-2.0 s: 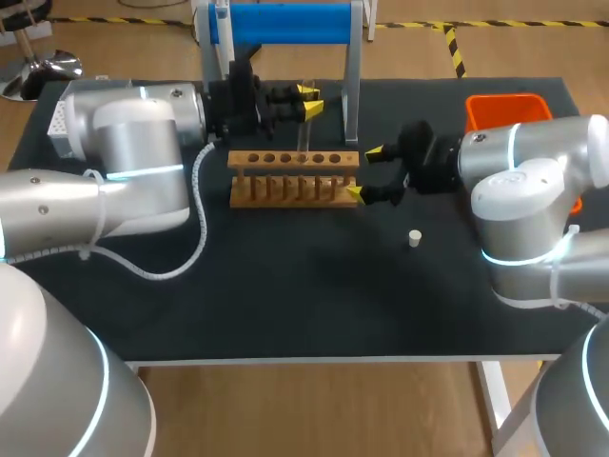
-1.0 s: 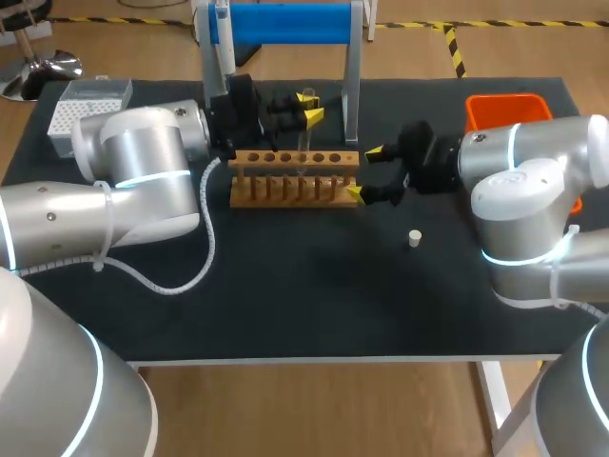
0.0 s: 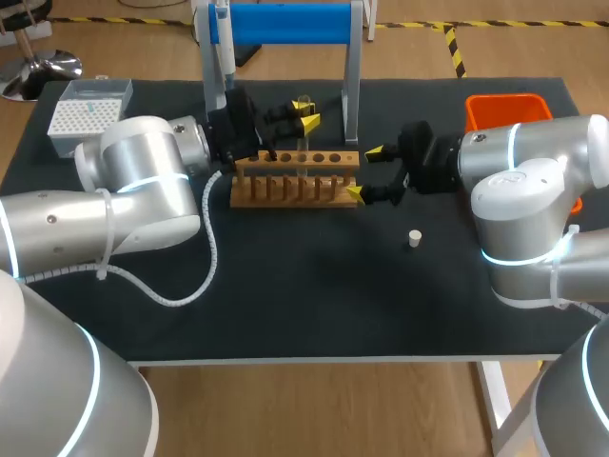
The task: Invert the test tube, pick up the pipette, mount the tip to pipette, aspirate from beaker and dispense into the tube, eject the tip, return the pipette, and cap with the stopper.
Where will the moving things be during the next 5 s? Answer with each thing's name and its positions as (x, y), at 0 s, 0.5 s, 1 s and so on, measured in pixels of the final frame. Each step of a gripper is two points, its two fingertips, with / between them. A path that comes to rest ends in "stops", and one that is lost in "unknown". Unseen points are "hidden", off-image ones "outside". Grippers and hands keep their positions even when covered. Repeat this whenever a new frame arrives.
robot's left gripper: (315, 108)/(319, 115) (315, 109)/(319, 116) (314, 114)/(318, 121) (314, 115)/(319, 125) (309, 107)/(325, 137) (298, 93)/(311, 122) (253, 86)/(265, 116) (237, 84)/(250, 116) (207, 82)/(225, 110) (115, 87)/(143, 108) (90, 92)/(124, 111)

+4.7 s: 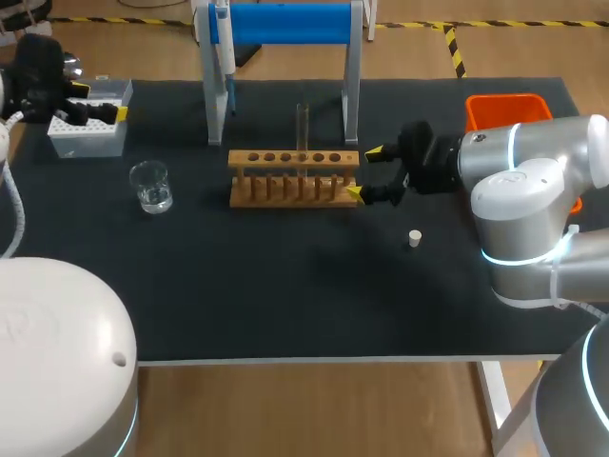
robot's left gripper: (91, 91)/(124, 109) (90, 92)/(124, 111) (64, 96)/(103, 111) (47, 97)/(88, 106) (54, 102)/(97, 105) (71, 101)/(100, 102) (75, 101)/(98, 102) (79, 102)/(99, 102) stops

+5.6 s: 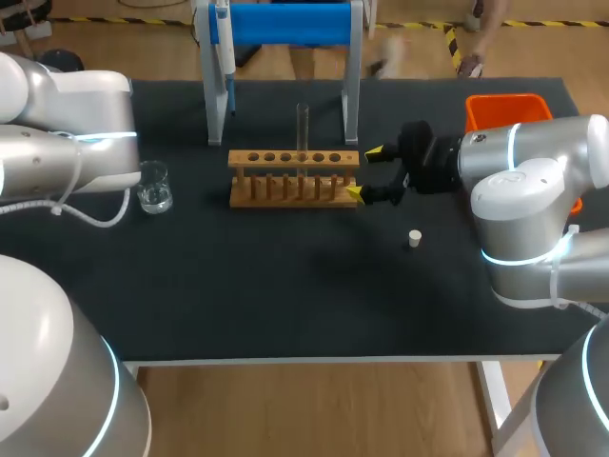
robot's left gripper: (83, 102)/(98, 102) (84, 103)/(96, 103) (84, 104)/(96, 104) (85, 105)/(97, 105) (88, 105)/(93, 105) (89, 104)/(92, 104) (86, 98)/(89, 98) (82, 89)/(86, 89) (78, 76)/(81, 76) (83, 64)/(86, 64) (107, 54)/(111, 56)

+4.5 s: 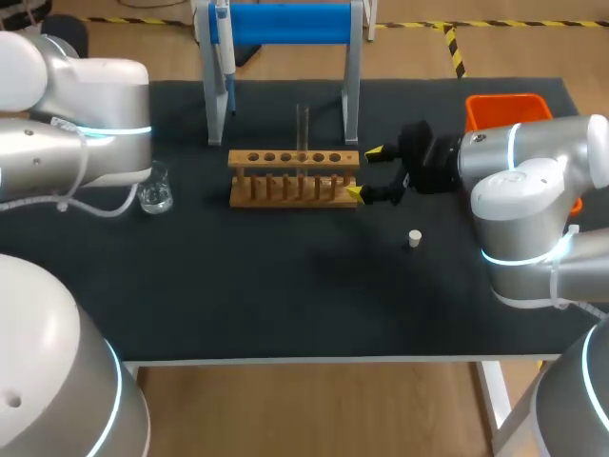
blue pipette tip: hidden hidden hidden hidden (153, 95) (219, 126) (245, 135) (268, 135) (317, 137) (344, 142) (346, 144)
robot's left gripper: (83, 64)/(86, 64) (107, 54)/(111, 56) (128, 63)/(131, 66) (113, 63)/(116, 65) (154, 78)/(156, 81) (232, 115)/(233, 118) (251, 117)/(251, 120) (265, 117)/(266, 121) (328, 124)/(328, 127) (356, 125)/(357, 128) (355, 125)/(356, 128)

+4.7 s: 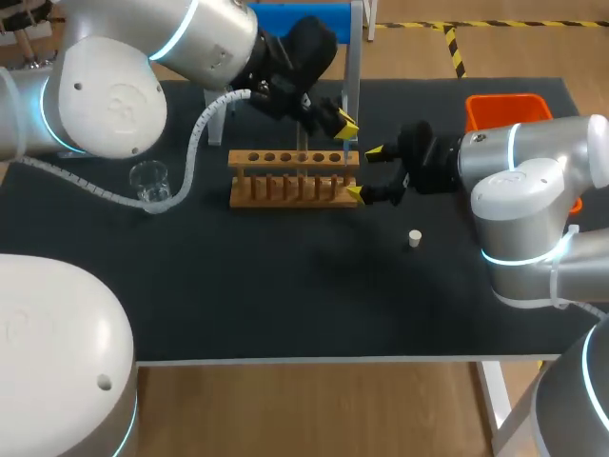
robot's right gripper: (347, 191)/(363, 160) (346, 193)/(362, 161) (371, 208)/(378, 170) (415, 204)/(410, 161) (437, 183)/(425, 143) (399, 172)/(387, 132) (362, 166)/(354, 124) (343, 162)/(335, 122) (336, 154)/(330, 128) (332, 152)/(328, 135) (331, 148)/(330, 140)

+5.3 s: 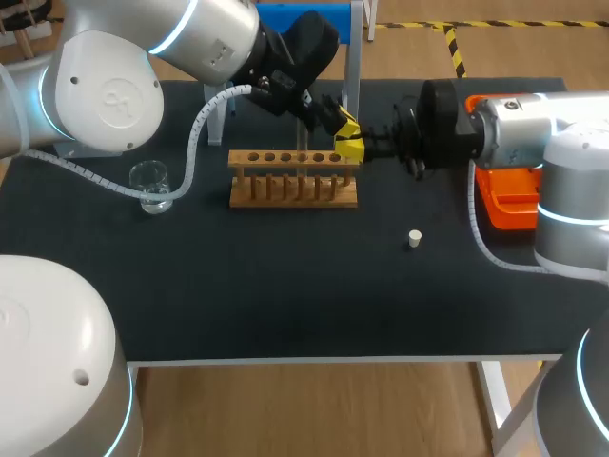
blue pipette tip: (346, 142) (370, 149) (418, 166) (431, 169) (449, 174) (480, 198) (493, 210) stops
robot's left gripper: (354, 125)/(356, 128) (348, 115)/(362, 139) (345, 109)/(365, 146) (345, 109)/(365, 146) (345, 109)/(365, 146) (345, 109)/(365, 146) (345, 109)/(365, 146) (345, 109)/(365, 146) (321, 104)/(345, 138) (195, 92)/(233, 118) (139, 87)/(190, 101)
robot's right gripper: (332, 145)/(331, 143) (348, 152)/(347, 149) (408, 174)/(407, 171) (417, 176)/(416, 173) (427, 178)/(426, 175) (468, 207)/(467, 205) (480, 216)/(478, 213) stops

